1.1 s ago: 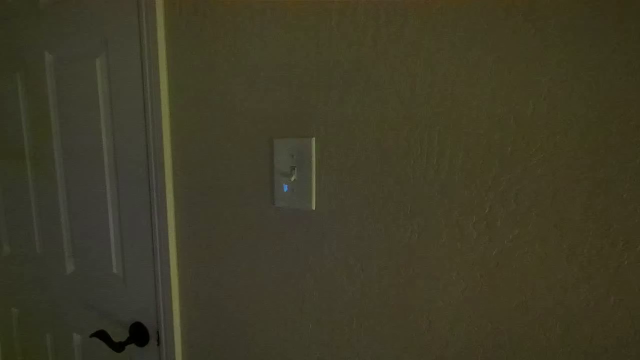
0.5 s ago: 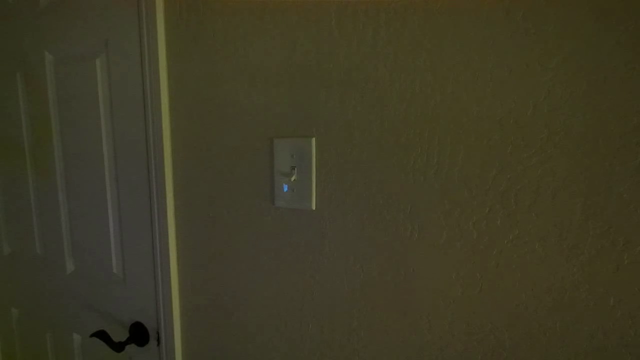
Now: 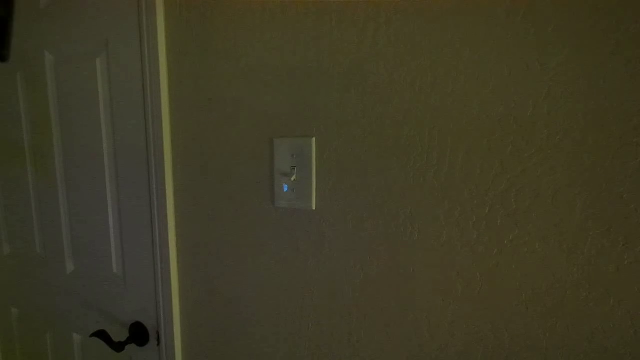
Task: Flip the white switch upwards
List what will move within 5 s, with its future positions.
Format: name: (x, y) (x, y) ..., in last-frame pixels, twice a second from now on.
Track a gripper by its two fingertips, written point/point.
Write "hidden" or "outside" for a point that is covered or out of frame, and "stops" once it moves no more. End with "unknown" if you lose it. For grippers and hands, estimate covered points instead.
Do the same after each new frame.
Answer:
gripper: outside (159, 224)/(129, 200) (183, 229)/(148, 209) (222, 225)/(183, 207) (261, 221)/(223, 212) (275, 207)/(260, 206) (287, 206)/(284, 206) (300, 197)/(297, 197) (302, 190)/(299, 190) (311, 160)/(307, 160) (310, 176)/(307, 176)

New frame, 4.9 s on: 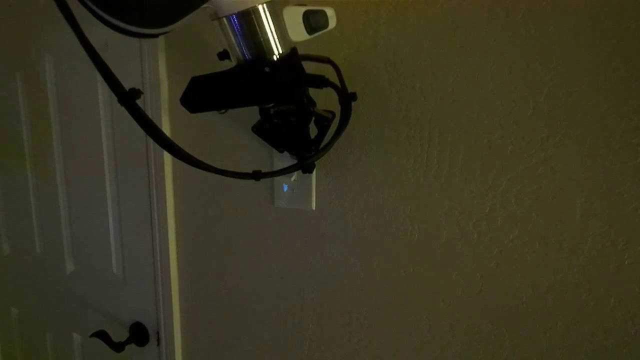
gripper: (311, 172)/(308, 172) (299, 190)/(295, 190) (293, 189)/(290, 189) (291, 189)/(288, 188) (292, 191)/(288, 191) (294, 193)/(291, 192) (294, 191)/(291, 191) (294, 179)/(291, 179) (286, 211)/(282, 211) (233, 251)/(225, 249) (233, 250)/(197, 240)

